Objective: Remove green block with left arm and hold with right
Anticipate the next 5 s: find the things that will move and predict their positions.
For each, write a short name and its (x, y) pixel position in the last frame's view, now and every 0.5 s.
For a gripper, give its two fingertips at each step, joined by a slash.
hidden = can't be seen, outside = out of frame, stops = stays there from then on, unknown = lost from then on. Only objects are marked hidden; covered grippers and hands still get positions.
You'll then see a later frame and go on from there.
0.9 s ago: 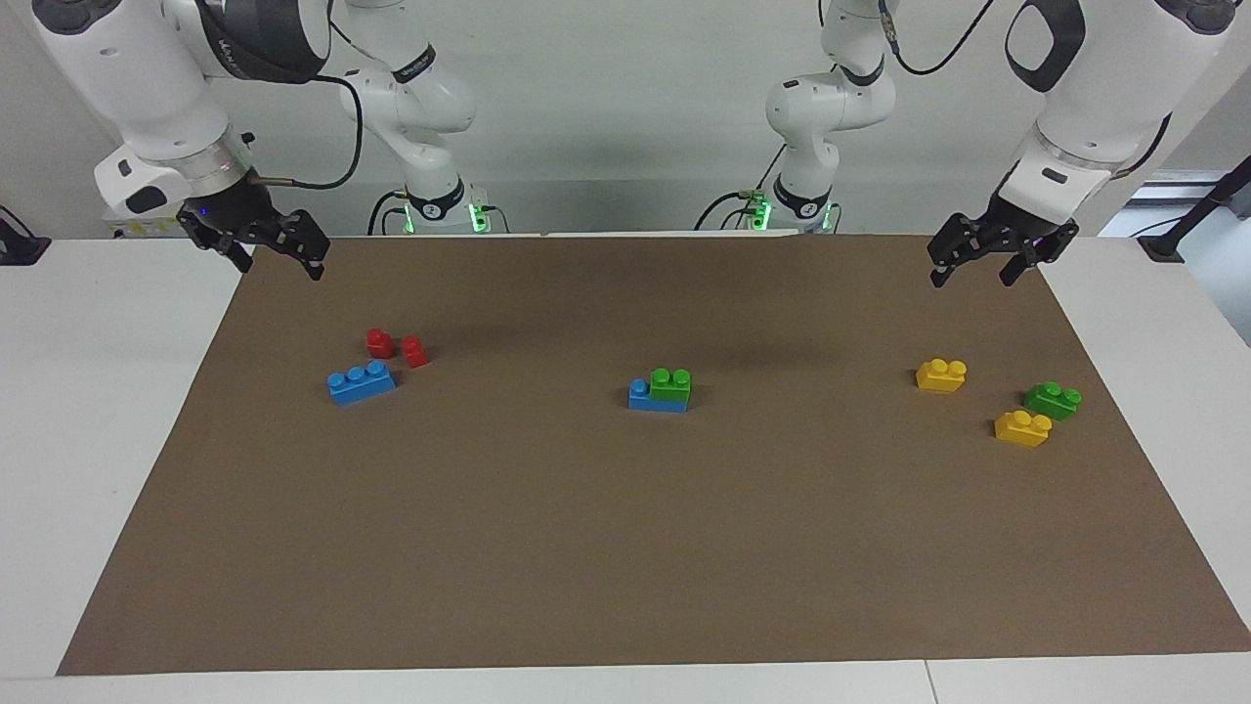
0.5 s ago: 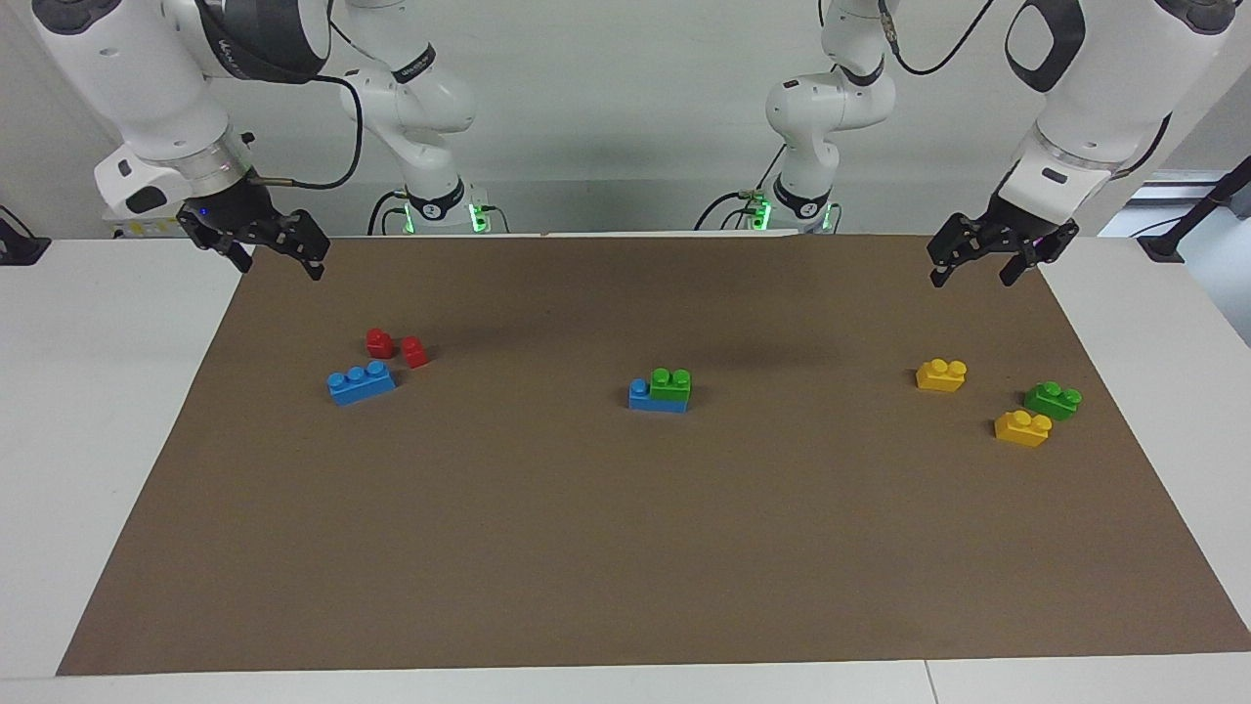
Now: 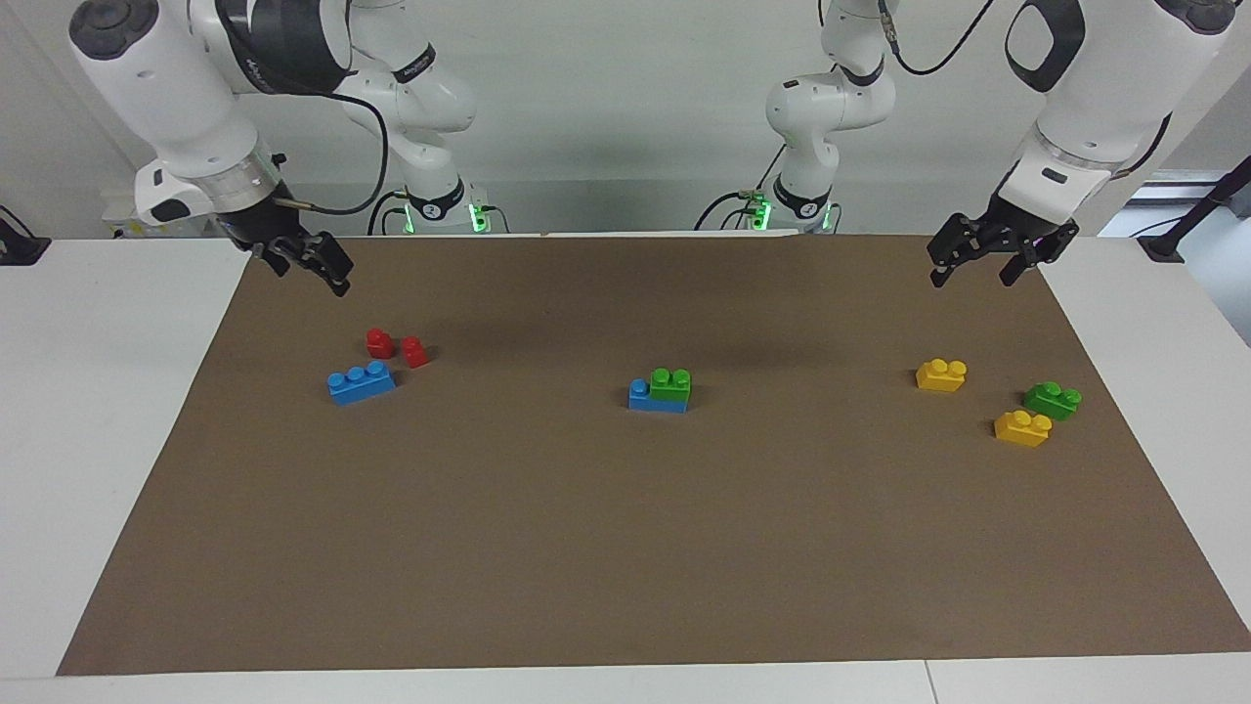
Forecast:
green block: (670, 385) (670, 385) (670, 385) (670, 385) (670, 385) (670, 385) (670, 385) (670, 385) (669, 384) (670, 383) (756, 369)
robot's left gripper: (941, 281)/(1005, 279) (934, 291)/(996, 284) (854, 313)/(901, 289) (768, 341)/(786, 301) (720, 379)/(717, 334) (705, 398)/(695, 352) (693, 408)/(682, 364) (687, 406)/(676, 363) (678, 397)/(675, 379) (679, 395)/(676, 380) (766, 372)/(762, 356)
robot's right gripper: (283, 272)/(340, 289) (425, 302)/(447, 343) (506, 331)/(514, 378) (570, 353)/(574, 399) (608, 367)/(613, 412) (635, 375)/(640, 418) (643, 387)/(645, 416) (644, 394)/(646, 410) (644, 395)/(646, 410) (643, 397)/(644, 413) (633, 403)/(634, 420)

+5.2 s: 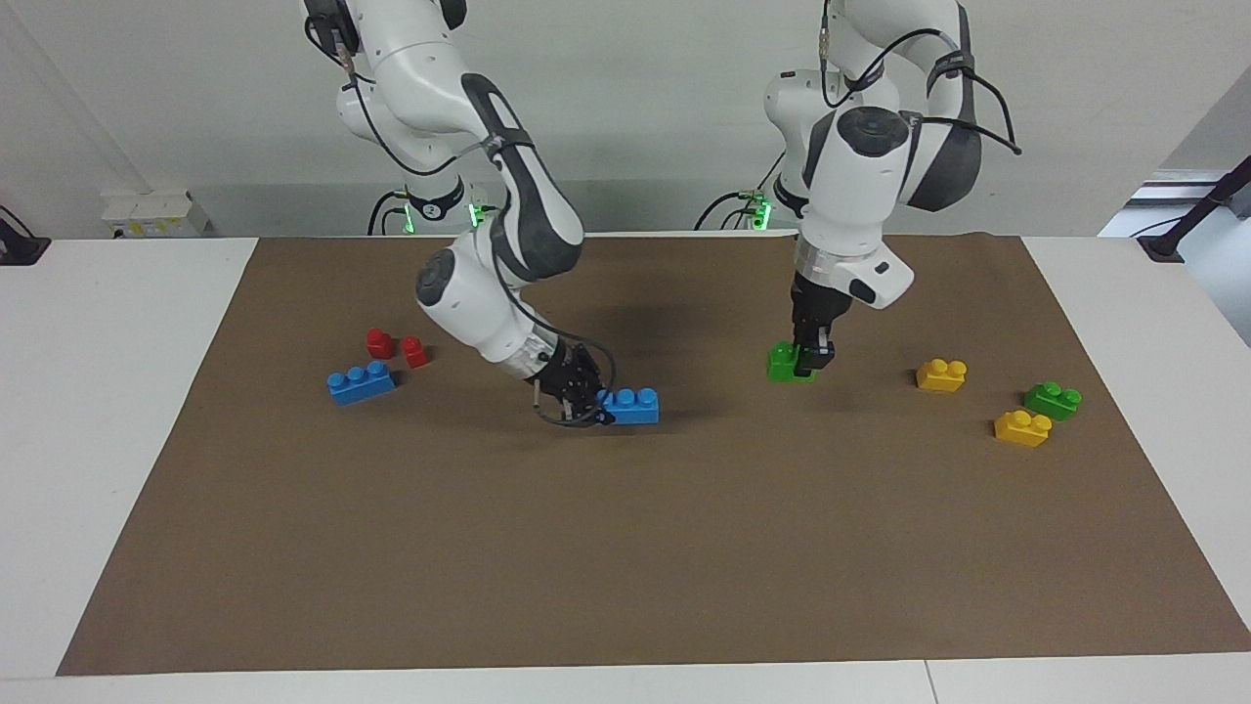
green block: (790, 364) (906, 380) (928, 413) (937, 435) (941, 445) stops
long blue block: (628, 407) (439, 398) (407, 409) (400, 420) stops
robot's left gripper: (806, 376)/(802, 359) (923, 392)/(921, 376) (951, 425)/(952, 409) (946, 452)/(946, 436) (954, 458)/(954, 443) (962, 473)/(965, 430) (960, 438)/(975, 397) (954, 357)/(1000, 331) (940, 273)/(1000, 261) (933, 256)/(996, 247) (928, 253)/(990, 249)
robot's right gripper: (606, 404)/(606, 422) (425, 397)/(425, 415) (380, 404)/(379, 421) (388, 424)/(387, 441) (392, 416)/(391, 448) (382, 390)/(382, 436) (328, 329)/(355, 361) (298, 271)/(355, 282) (268, 271)/(334, 276) stops

